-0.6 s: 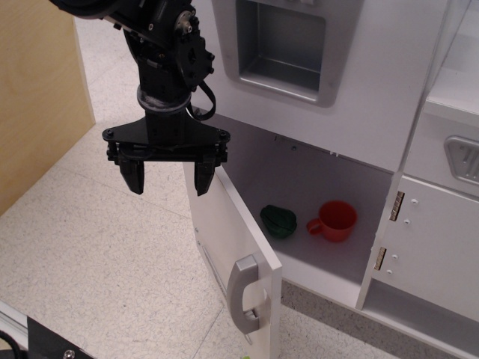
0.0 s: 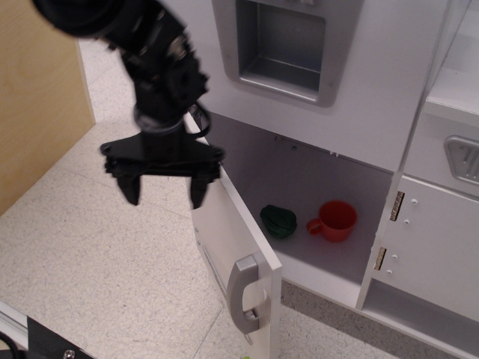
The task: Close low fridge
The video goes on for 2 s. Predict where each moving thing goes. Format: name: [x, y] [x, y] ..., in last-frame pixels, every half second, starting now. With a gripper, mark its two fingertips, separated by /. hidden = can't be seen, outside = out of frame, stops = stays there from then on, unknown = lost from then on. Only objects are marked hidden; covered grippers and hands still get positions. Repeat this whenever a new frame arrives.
white lower fridge door: [232, 248] [232, 248] [246, 243] [268, 225] [280, 211]
black robot gripper: [134, 204]/[196, 207] [128, 230]/[185, 234] [169, 246]/[223, 249] [207, 236]/[259, 236] [232, 225]/[281, 221]

